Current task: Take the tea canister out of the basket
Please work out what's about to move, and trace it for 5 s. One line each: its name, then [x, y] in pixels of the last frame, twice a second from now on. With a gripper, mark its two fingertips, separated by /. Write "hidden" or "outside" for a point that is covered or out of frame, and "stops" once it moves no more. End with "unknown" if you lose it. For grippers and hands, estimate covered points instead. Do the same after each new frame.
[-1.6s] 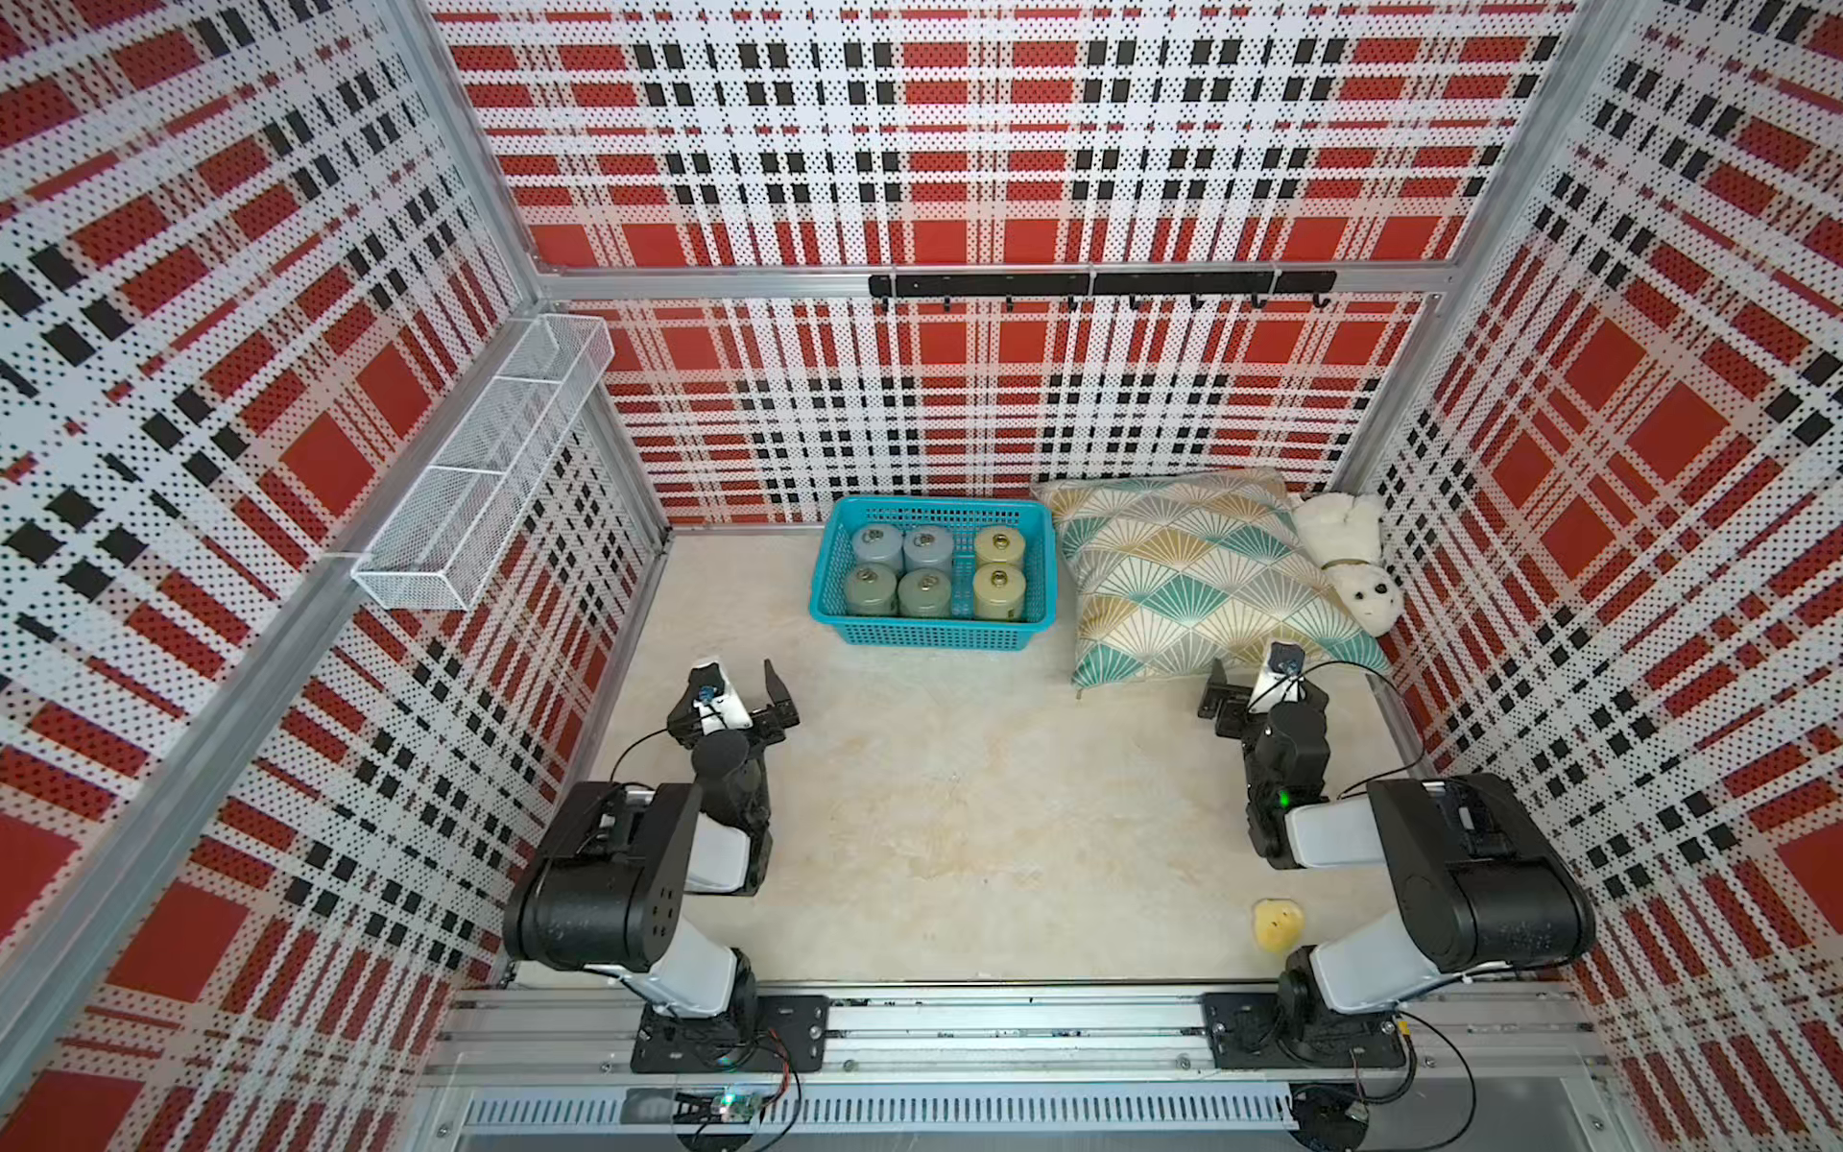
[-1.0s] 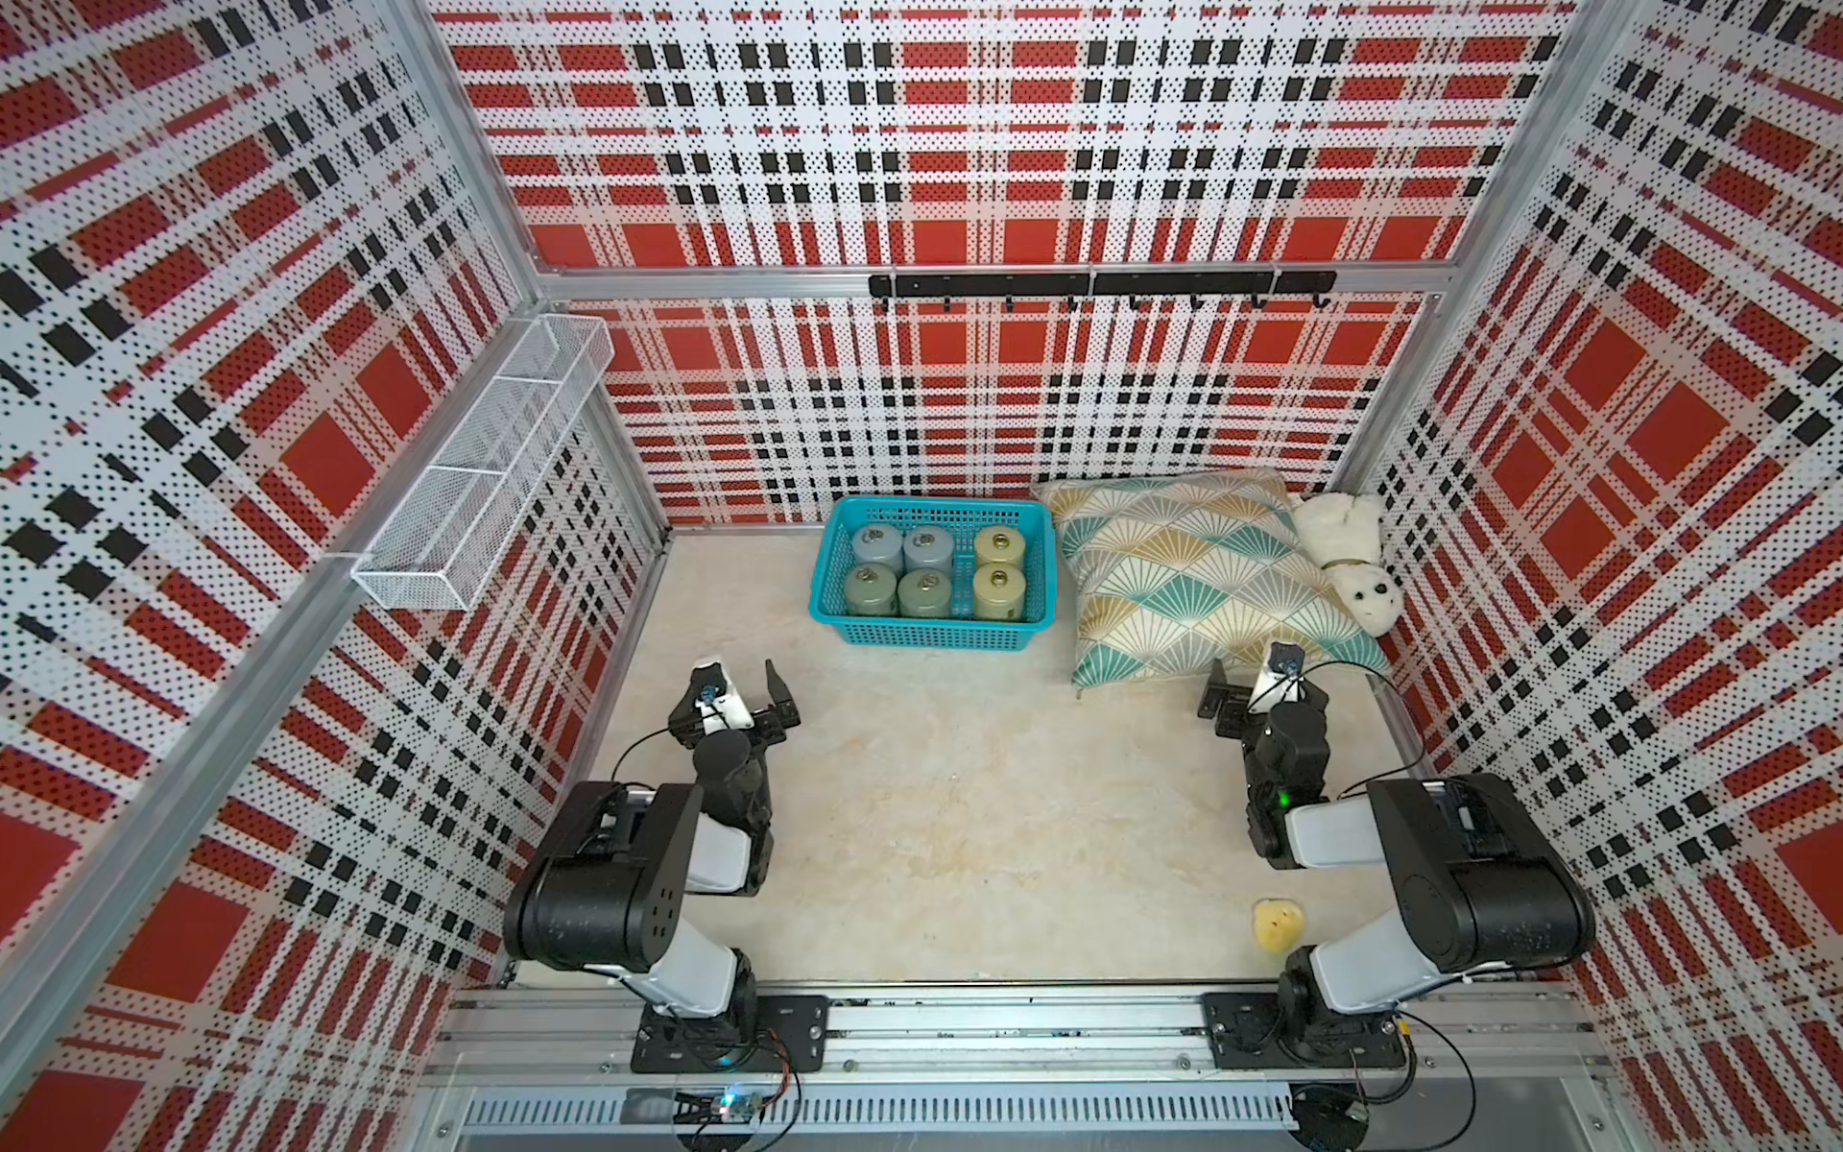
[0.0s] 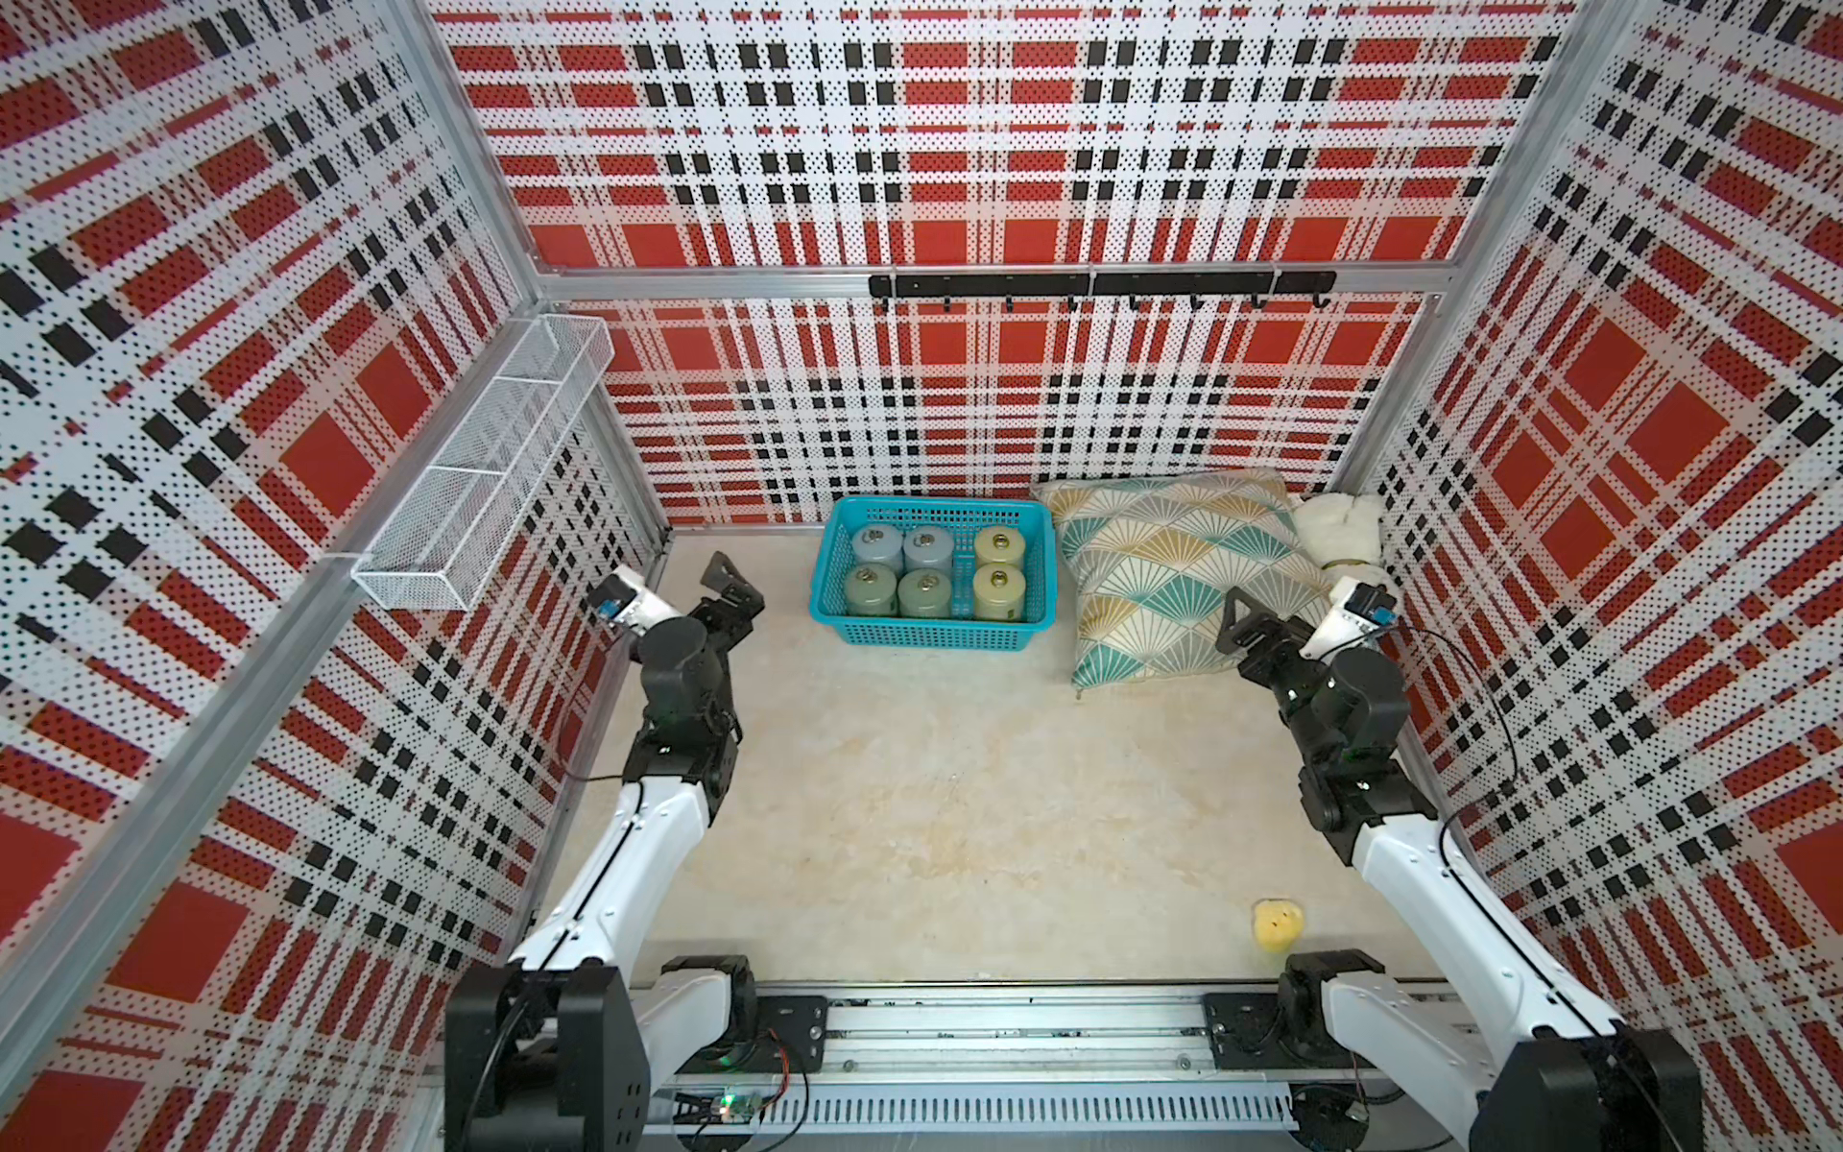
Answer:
teal plastic basket: [933, 570] [933, 570] [934, 570] [938, 568] [947, 580] [960, 626] [989, 655] [1005, 665] stops
green tea canister: [870, 588] [870, 588] [870, 588] [874, 590] [883, 608] [892, 655] [919, 684] [933, 694] stops
green tea canister: [924, 590] [924, 590] [925, 590] [930, 591] [944, 603] [955, 654] [979, 688] [994, 700] stops
yellow tea canister: [996, 590] [996, 590] [997, 590] [1003, 586] [1011, 592] [1027, 644] [1057, 680] [1071, 694] stops
yellow tea canister: [999, 553] [999, 553] [999, 552] [999, 546] [1003, 552] [1023, 602] [1055, 634] [1071, 648] stops
blue-grey tea canister: [878, 553] [878, 553] [878, 553] [878, 554] [881, 567] [891, 611] [919, 638] [933, 648] stops
blue-grey tea canister: [927, 553] [927, 553] [928, 553] [930, 554] [933, 565] [947, 610] [976, 639] [991, 651] stops
patterned pillow: [1195, 579] [1195, 579] [1195, 579] [1195, 579] [1196, 578] [1204, 575] [1222, 574] stops
robot's left gripper: [671, 606]/[725, 557] [779, 537]/[839, 508] [805, 537]/[844, 529] [831, 560]/[841, 559] [827, 582]/[838, 580] [815, 635]/[827, 634] [878, 647]/[891, 647] [877, 657]/[890, 656] [848, 656]/[916, 650] [917, 628]/[988, 631] [904, 663]/[964, 667]
robot's right gripper: [1231, 591]/[1287, 620] [1078, 625]/[1133, 622] [1054, 649]/[1112, 642] [1052, 652]/[1109, 643] [1056, 647]/[1114, 637] [1061, 644]/[1118, 634] [1061, 643]/[1119, 633] [1062, 643]/[1120, 633] [1062, 643]/[1120, 634] [1033, 632]/[1093, 622] [1034, 661]/[1096, 650]

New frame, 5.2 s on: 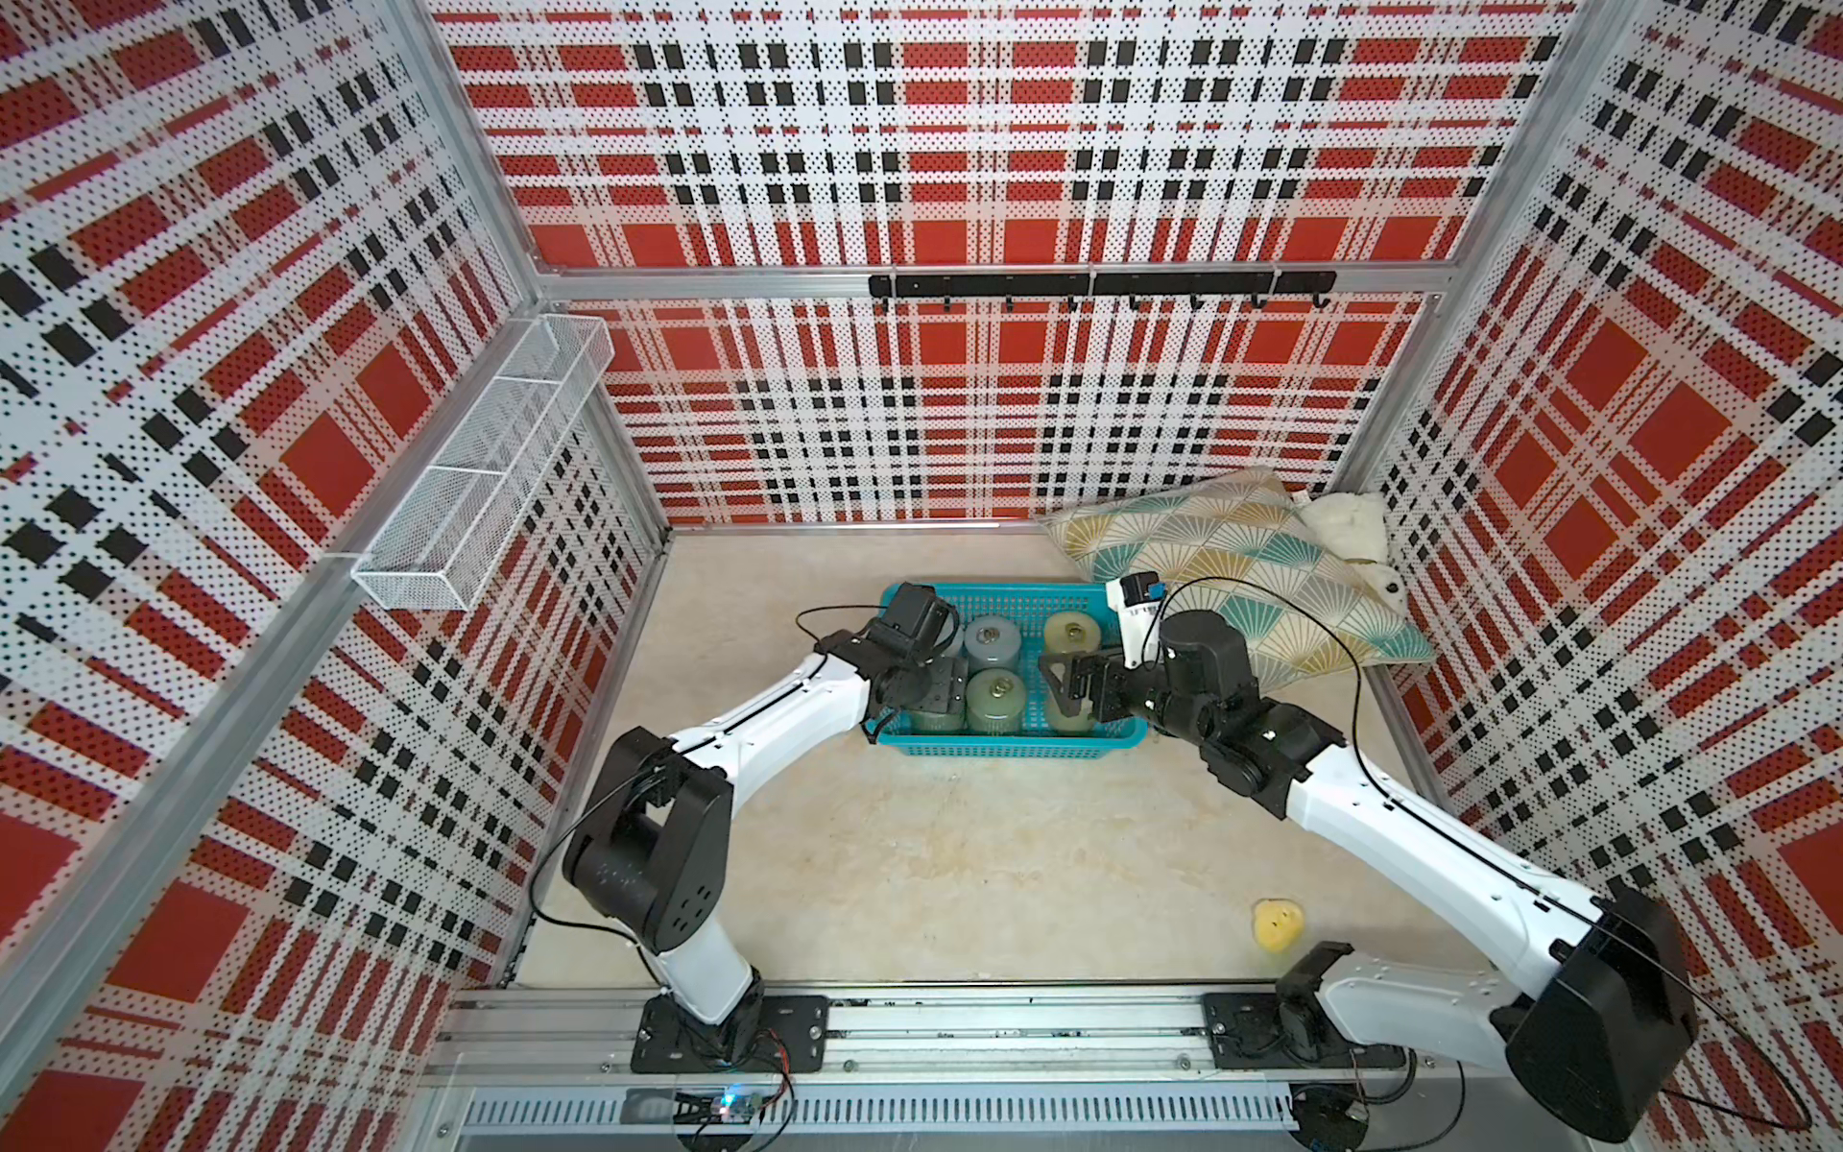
green tea canister: [936, 697] [936, 697] [937, 697] [938, 697] [939, 697] [942, 697] [942, 697] [936, 685] [930, 674] [919, 708] [913, 800]
robot's left gripper: [897, 681]/[957, 688] [904, 681]/[966, 691] [910, 678]/[977, 690] [908, 688]/[975, 702] [902, 699]/[971, 712] [905, 709]/[973, 722] [913, 708]/[968, 719] [912, 704]/[969, 717] [900, 665]/[962, 673] [887, 697]/[954, 705] [877, 785]/[945, 795]
robot's right gripper: [1039, 664]/[1101, 653] [1045, 673]/[1107, 661] [1048, 671]/[1109, 659] [1049, 675]/[1110, 664] [1049, 675]/[1110, 664] [1050, 678]/[1110, 667] [1050, 677]/[1111, 666] [1028, 693]/[1087, 675] [1008, 715]/[1064, 689] stops

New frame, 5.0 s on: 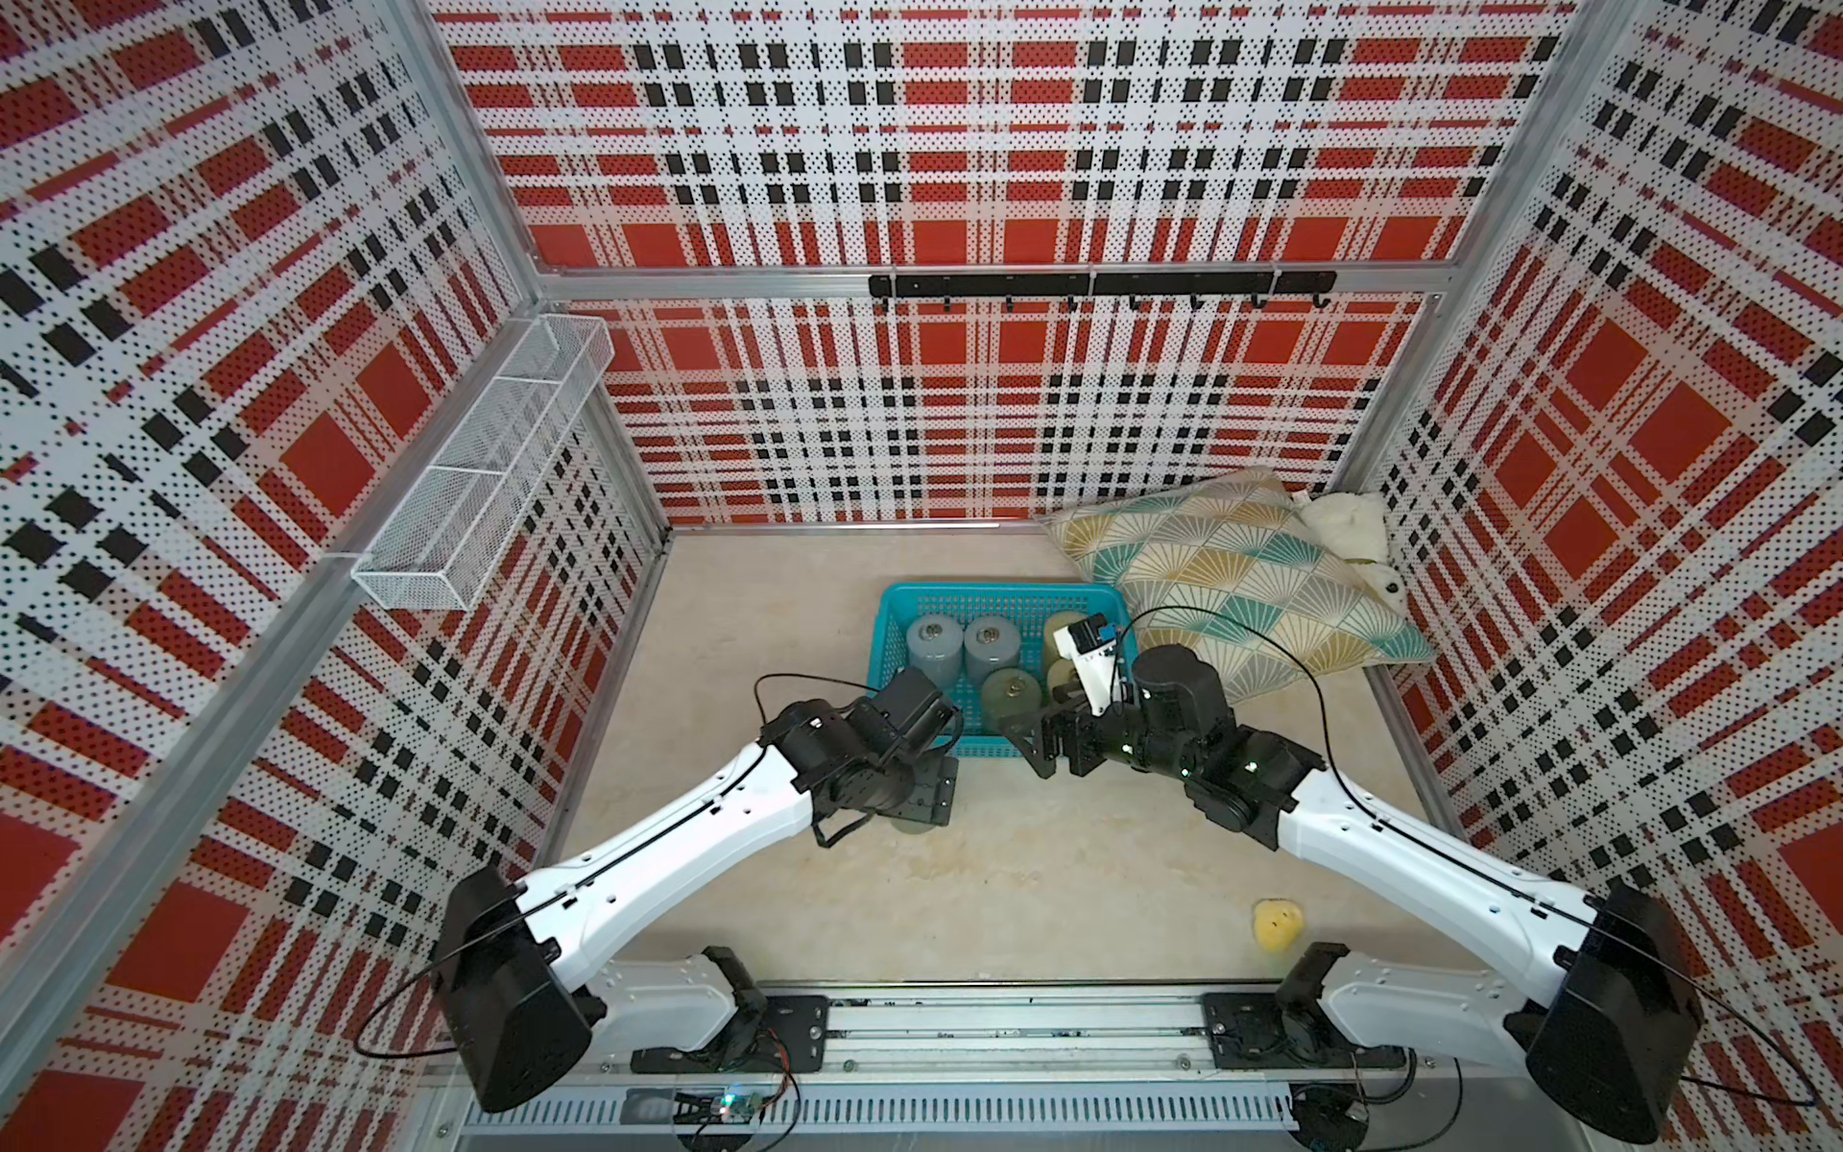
robot's left gripper: [877, 785]/[945, 795] [875, 814]/[941, 820] [886, 813]/[949, 820] [885, 809]/[957, 816] [894, 762]/[971, 764] [881, 743]/[950, 734] [862, 728]/[927, 717] [875, 730]/[939, 721] stops
robot's right gripper: [999, 726]/[1052, 696] [994, 727]/[1047, 697] [993, 728]/[1046, 698] [992, 729]/[1045, 699] [989, 703]/[1048, 679] [969, 685]/[1035, 672] [975, 701]/[1044, 689] [974, 720]/[1041, 706] stops

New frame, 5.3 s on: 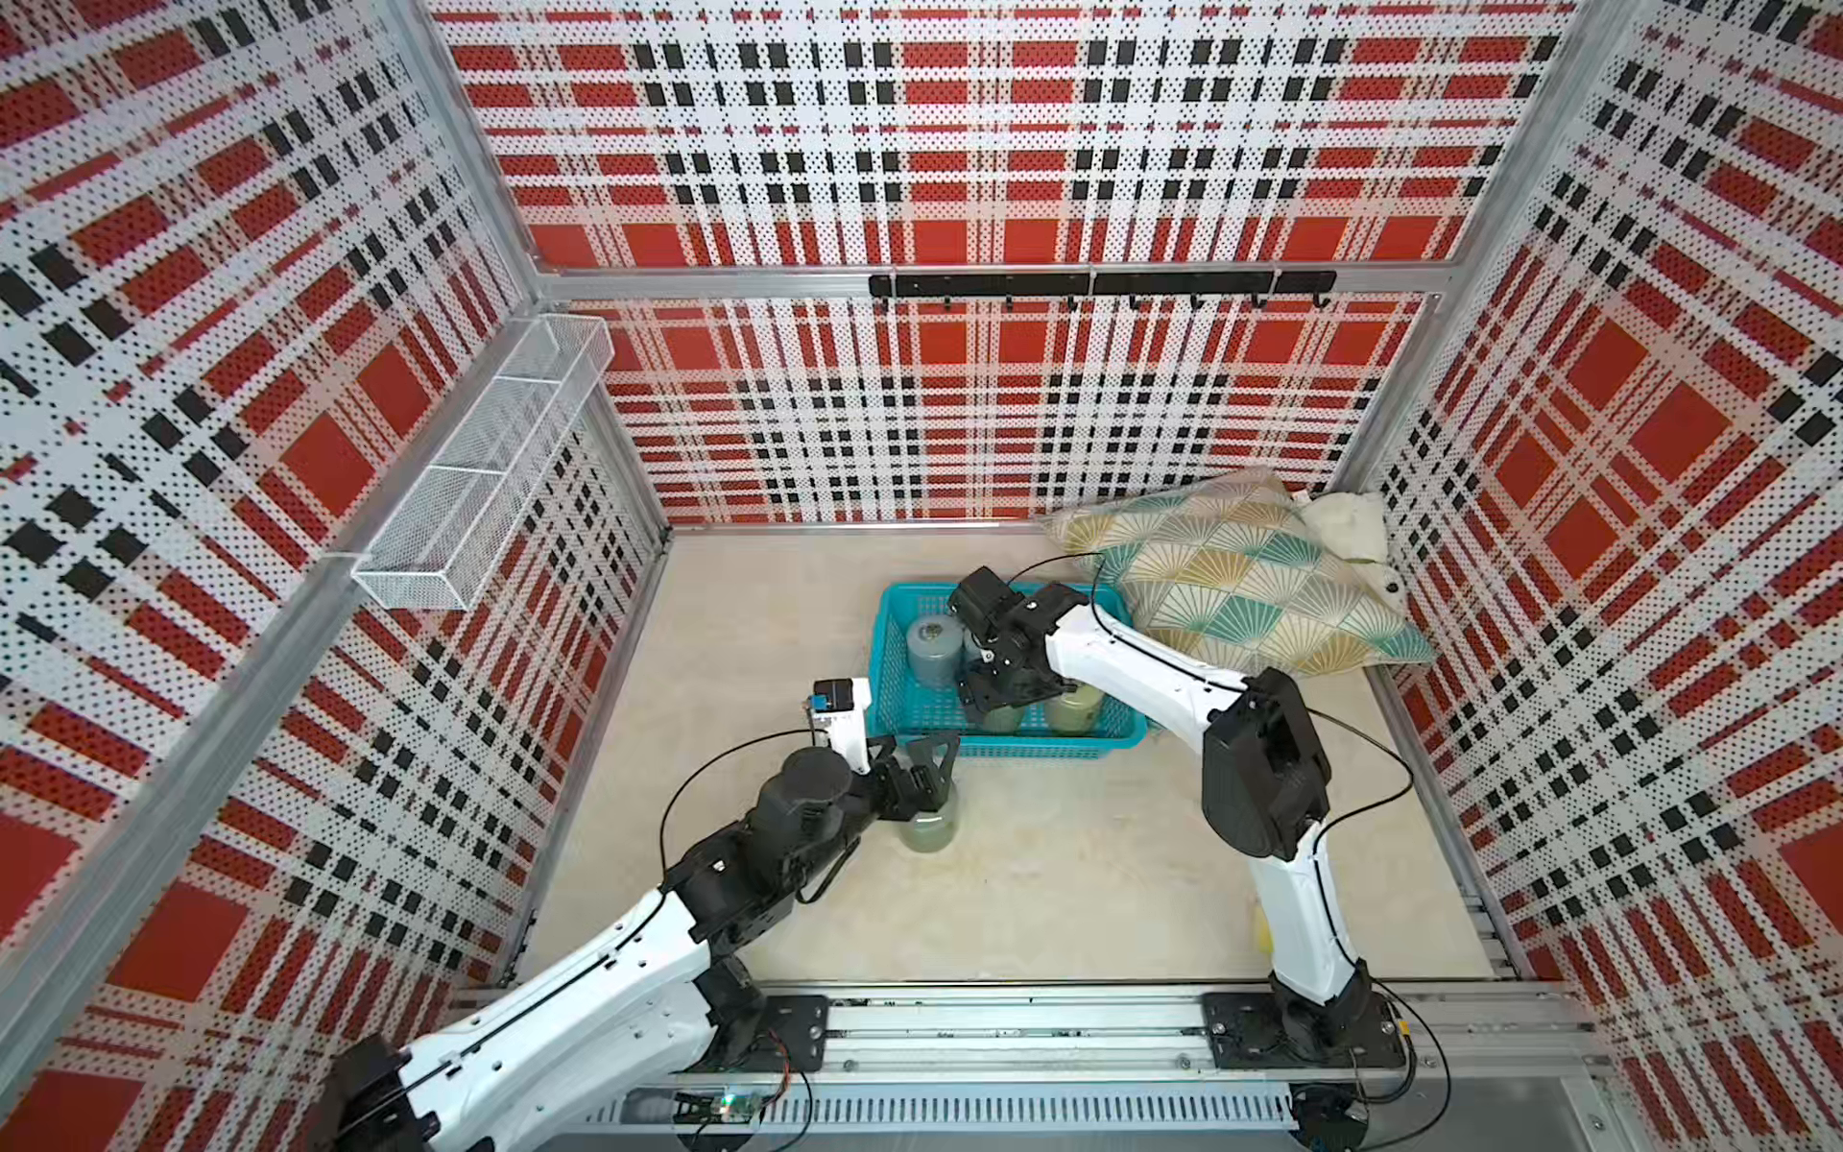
green tea canister: [999, 697] [998, 713] [1002, 780] [1005, 807] stops
robot's left gripper: [893, 740]/[956, 738] [889, 747]/[952, 747] [882, 754]/[942, 753] [879, 755]/[940, 754] [880, 757]/[942, 756] [880, 757]/[942, 756] [881, 758]/[943, 757] [898, 766]/[962, 767] [937, 757]/[1003, 766] [959, 753]/[1022, 769] [962, 754]/[1025, 772]
robot's right gripper: [970, 708]/[1027, 690] [970, 709]/[1030, 685] [970, 787]/[1032, 756] [980, 817]/[1041, 789] [978, 819]/[1036, 794] [980, 825]/[1037, 800] [973, 820]/[1041, 792] [989, 785]/[1062, 760] [1047, 729]/[1122, 717] [1046, 701]/[1116, 693] [1039, 696]/[1107, 686]

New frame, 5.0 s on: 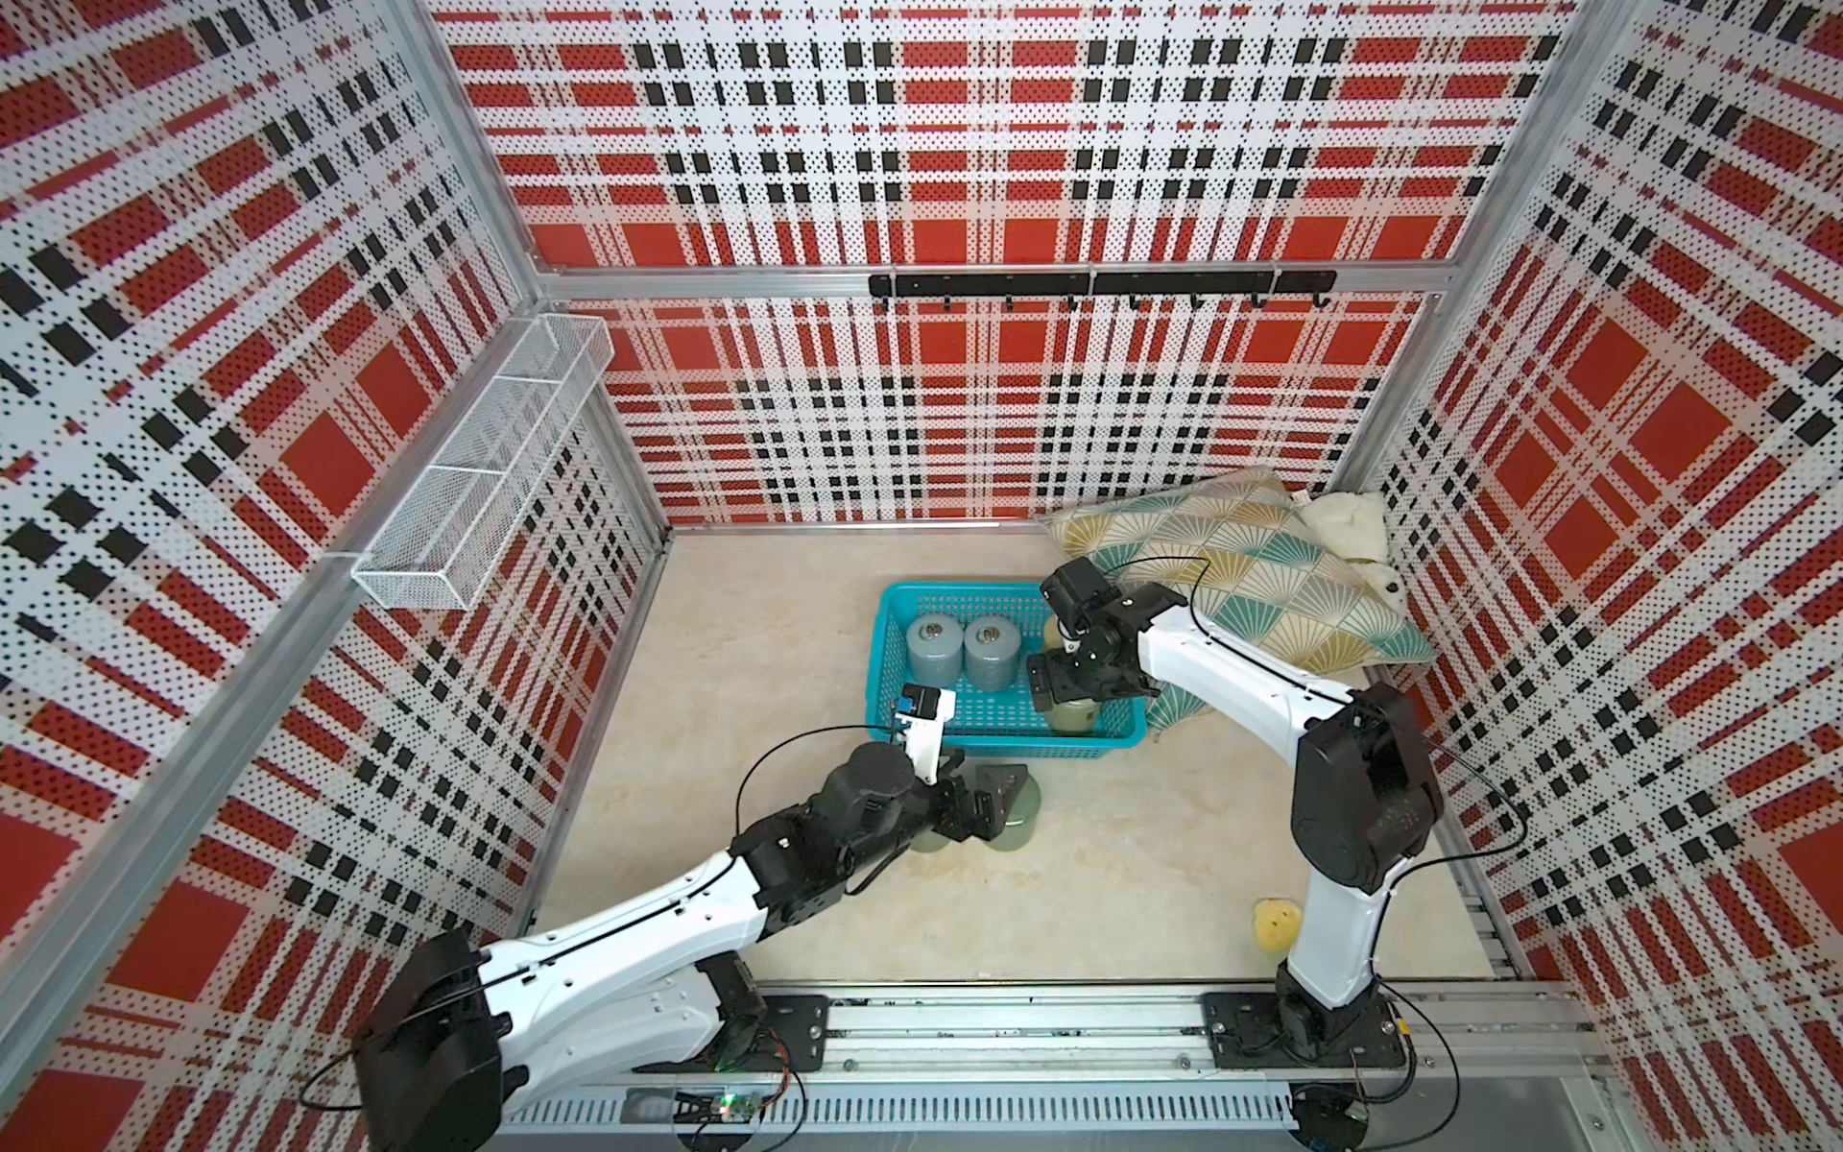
yellow tea canister: [1071, 694] [1068, 697] [1065, 697] [1065, 697] [1063, 697] [1065, 700] [1090, 757] [1096, 807] stops
robot's right gripper: [1039, 696]/[1107, 686] [1040, 709]/[1108, 697] [1035, 702]/[1101, 692] [1039, 702]/[1095, 694] [1035, 704]/[1092, 692] [1035, 704]/[1097, 688] [1060, 772]/[1125, 754] [1064, 811]/[1127, 794] stops

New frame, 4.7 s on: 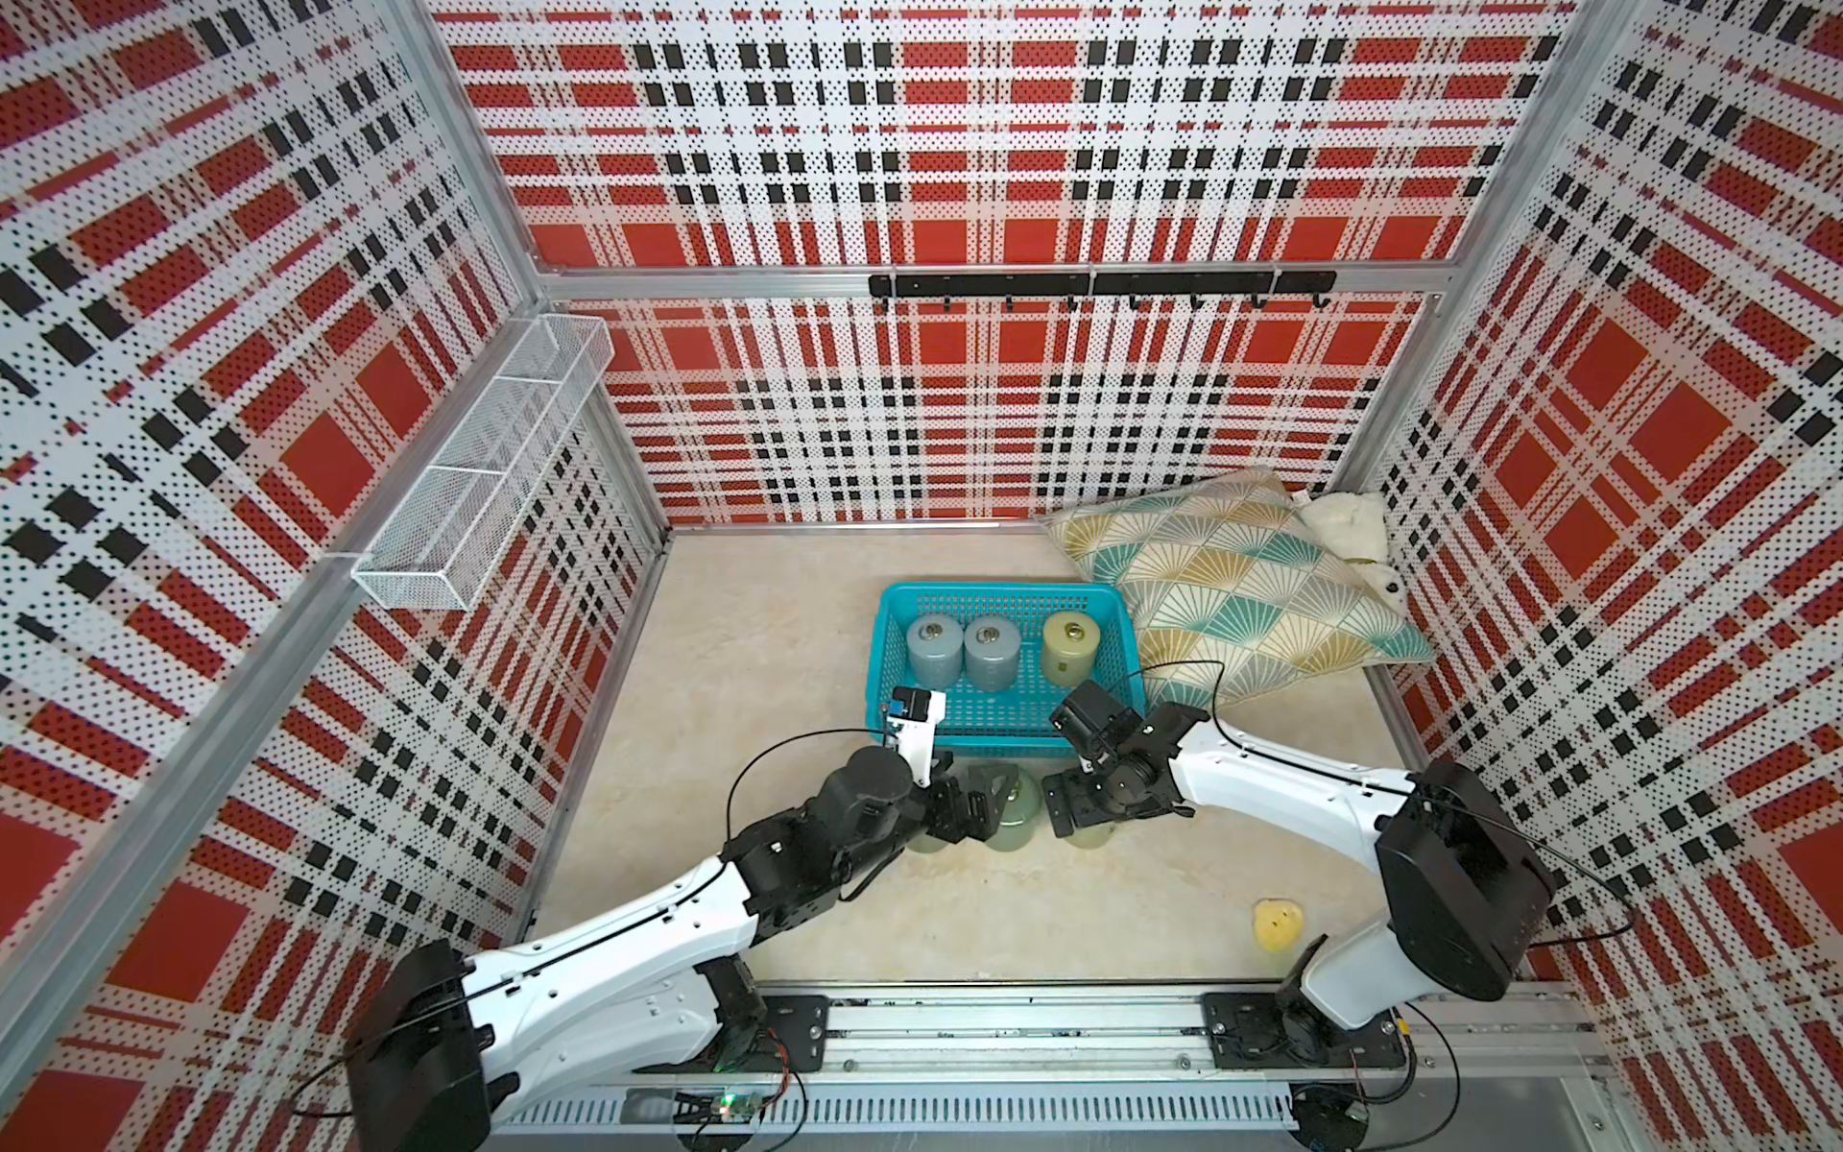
robot's left gripper: [951, 757]/[1016, 772] [947, 753]/[1013, 767] [929, 708]/[994, 704] [902, 660]/[966, 644] [892, 631]/[951, 618] [901, 641]/[962, 641] stops
robot's right gripper: [1055, 816]/[1124, 801] [1054, 795]/[1125, 781] [1060, 724]/[1132, 713] [1045, 678]/[1115, 666] [1043, 698]/[1109, 687] [1040, 700]/[1105, 689] [1038, 702]/[1103, 691] [1031, 705]/[1093, 693] [1029, 705]/[1090, 693] [1024, 708]/[1084, 695] [999, 727]/[1054, 705]

